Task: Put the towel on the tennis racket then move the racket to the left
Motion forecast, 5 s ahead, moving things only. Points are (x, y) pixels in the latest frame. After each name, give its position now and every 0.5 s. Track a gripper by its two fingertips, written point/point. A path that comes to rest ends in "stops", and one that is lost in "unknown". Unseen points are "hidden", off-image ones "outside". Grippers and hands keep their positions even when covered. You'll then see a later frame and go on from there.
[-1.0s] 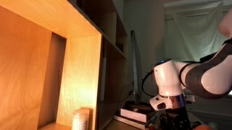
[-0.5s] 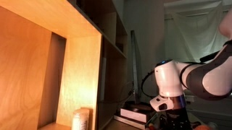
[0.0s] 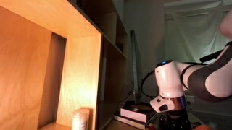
orange towel: (202, 128) (198, 127) (211, 127) (214, 127) (212, 125) (210, 123) (208, 120) (208, 118) (207, 116) (207, 114) (206, 116)
tennis racket: hidden hidden hidden hidden (188, 129) (188, 127) (188, 125) (188, 123) (186, 122) (185, 121) (184, 124)
gripper: outside outside outside outside outside (180, 126)/(185, 128) (182, 118)/(187, 120) (185, 108)/(190, 109) (189, 108)/(193, 109) (192, 112)/(196, 113) (192, 115)/(196, 116)

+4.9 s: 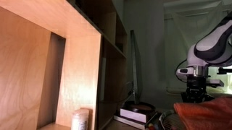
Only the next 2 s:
orange towel: (207, 116) (206, 119) (215, 126) hidden hidden
tennis racket: (185, 123) (182, 127) hidden hidden hidden
gripper: (192, 115)/(196, 116) (189, 118)/(194, 120) outside outside outside

